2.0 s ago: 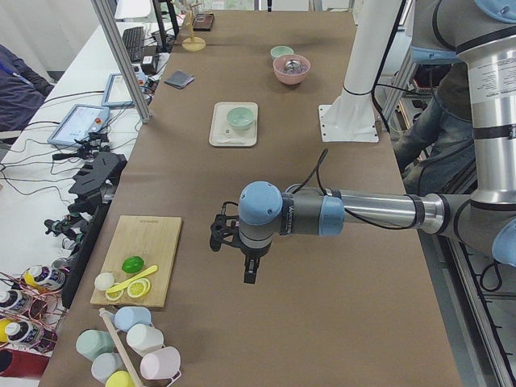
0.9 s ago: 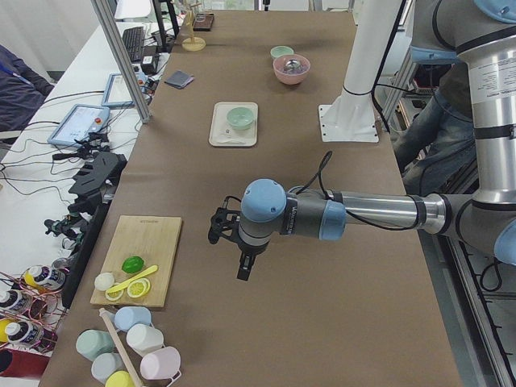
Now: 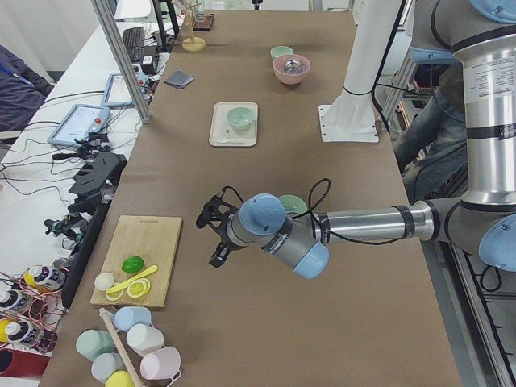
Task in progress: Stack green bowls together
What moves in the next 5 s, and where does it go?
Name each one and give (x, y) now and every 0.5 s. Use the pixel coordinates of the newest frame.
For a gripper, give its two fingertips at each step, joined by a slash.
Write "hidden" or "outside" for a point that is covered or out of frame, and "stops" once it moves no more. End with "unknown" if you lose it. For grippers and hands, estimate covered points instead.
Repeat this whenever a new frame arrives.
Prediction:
light green bowl: (289, 211) (289, 211) (289, 211) (289, 211) (289, 211) (289, 211) (289, 210) (286, 202) (272, 174) (257, 146) (241, 119)
robot's left gripper: (215, 258)/(231, 232) (231, 242)/(240, 216) (251, 232)/(258, 209) (263, 232)/(268, 212) (274, 232)/(279, 217) (280, 231)/(285, 219) (282, 228)/(285, 221) (283, 217)/(283, 216) (273, 193)/(273, 192) (252, 148)/(253, 147) (237, 120)/(238, 119)
robot's right gripper: (258, 11)/(255, 5) (259, 22)/(258, 17) (263, 28)/(264, 22) stops

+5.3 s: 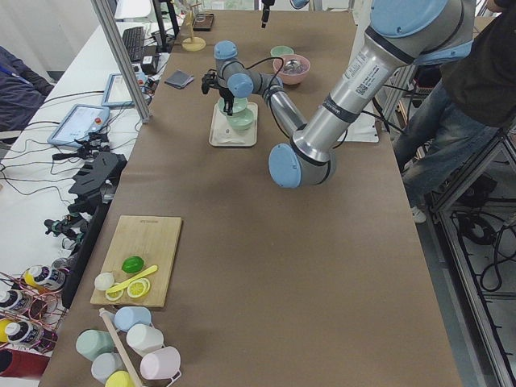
light green bowl: (233, 105) (235, 108) (237, 111) (239, 113) stops
robot's left gripper: (230, 116)/(230, 115) (231, 115)/(231, 115) (234, 119)/(234, 119) (238, 121)/(238, 120) (240, 122)/(240, 122) stops

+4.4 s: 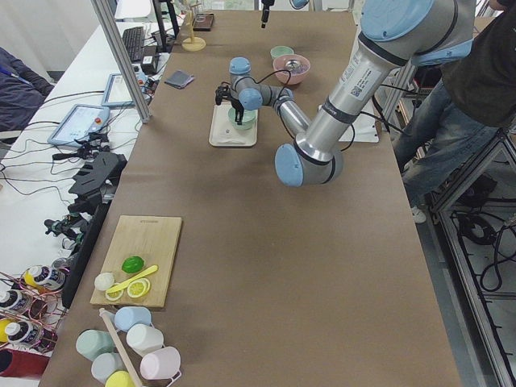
robot's left gripper: (240, 125)/(240, 124) (240, 125)/(240, 125) (237, 126)/(239, 117) (230, 131)/(235, 116) (213, 175)/(224, 159) (215, 218)/(228, 198) (215, 222)/(228, 202) (214, 222)/(227, 202) (215, 224)/(228, 204) stops
robot's right gripper: (264, 29)/(264, 22) (264, 29)/(264, 22) (264, 29)/(264, 22) (265, 29)/(265, 22) (270, 34)/(269, 27) (276, 43)/(274, 36) (280, 48)/(278, 40) (282, 50)/(279, 44) (281, 50)/(280, 47) stops

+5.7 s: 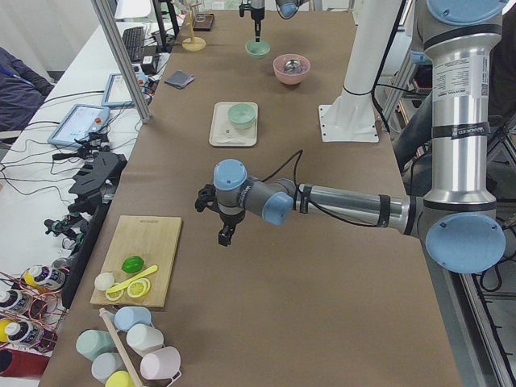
light green bowl: (257, 49) (249, 61) (241, 74) (240, 90) (239, 106) (239, 111) stops
robot's left gripper: (231, 252)/(241, 229) (240, 296)/(249, 267) (250, 311)/(258, 280) (251, 313)/(259, 281) (250, 311)/(258, 279) stops
robot's right gripper: (253, 41)/(253, 40) (241, 43)/(241, 43) (245, 65)/(245, 64) (239, 92)/(240, 92) (243, 101)/(243, 101) (245, 103)/(245, 102) (245, 103)/(246, 102) (245, 103)/(246, 102) (246, 104)/(246, 103) (245, 105)/(246, 102) (236, 97)/(241, 88)

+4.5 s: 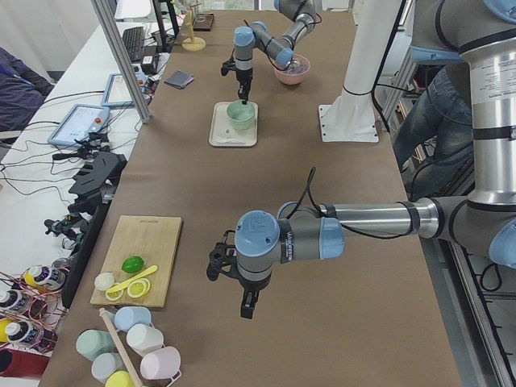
robot's left gripper: (249, 311)/(257, 279) (248, 308)/(255, 276) (243, 292)/(249, 261) (241, 278)/(247, 250) (243, 279)/(250, 251) (249, 291)/(254, 262) (242, 287)/(249, 258) (242, 287)/(249, 258) (245, 290)/(251, 261) stops
robot's right gripper: (244, 105)/(246, 102) (235, 95)/(240, 86) (237, 65)/(240, 56) (245, 38)/(244, 28) (267, 15)/(266, 7) (271, 10)/(270, 2) stops

